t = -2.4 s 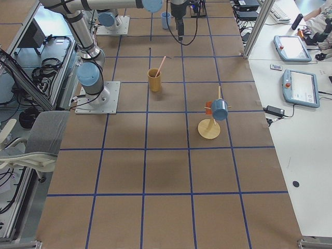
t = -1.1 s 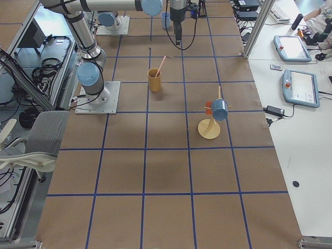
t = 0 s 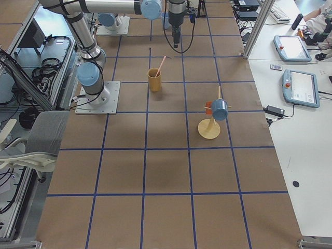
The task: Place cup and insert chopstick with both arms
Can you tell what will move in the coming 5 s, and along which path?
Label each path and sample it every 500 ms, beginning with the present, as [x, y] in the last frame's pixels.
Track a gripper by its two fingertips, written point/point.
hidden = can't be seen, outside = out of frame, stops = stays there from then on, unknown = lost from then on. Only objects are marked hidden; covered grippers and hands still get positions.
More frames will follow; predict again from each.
light blue cup: [165, 20] [165, 20] [165, 20] hidden hidden hidden hidden hidden [172, 45] [172, 47] [171, 49]
pink chopstick: [159, 71] [159, 71] [159, 71] [159, 71] [159, 71] [159, 71] [159, 71] [159, 70] [161, 67] [164, 61] [168, 53]
right gripper: [176, 48]/[176, 45] [176, 49]/[176, 46] [175, 52]/[175, 49] [171, 60]/[171, 56] [167, 66]/[167, 63] [166, 66]/[166, 63] [164, 65]/[164, 62] [165, 63]/[165, 61] [167, 59]/[167, 57] [170, 51]/[170, 49] [174, 42]/[174, 40]
left gripper: outside outside outside outside outside outside outside outside [177, 40]/[177, 37] [181, 37]/[180, 34] [184, 34]/[184, 31]

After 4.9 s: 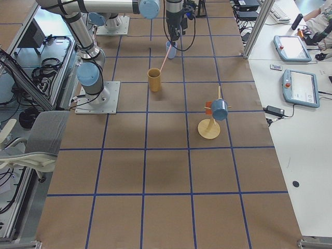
pink chopstick: [167, 56] [174, 43] [181, 30] [181, 26] [175, 32] [175, 34] [175, 36] [175, 37] [176, 39] [175, 43] [175, 43]
right gripper: [173, 45]/[173, 43] [178, 31]/[178, 29] [183, 17]/[183, 15] [182, 13]/[182, 11] [177, 19]/[177, 18] [179, 22]/[178, 20] [180, 25]/[180, 22] [182, 28]/[182, 25] [185, 33]/[185, 30] [185, 39]/[184, 35] [182, 38]/[182, 34]

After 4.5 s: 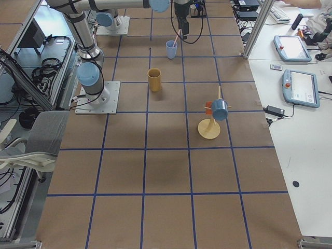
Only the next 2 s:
right gripper: [185, 39]/[184, 35] [182, 38]/[182, 34] [180, 37]/[180, 33] stops

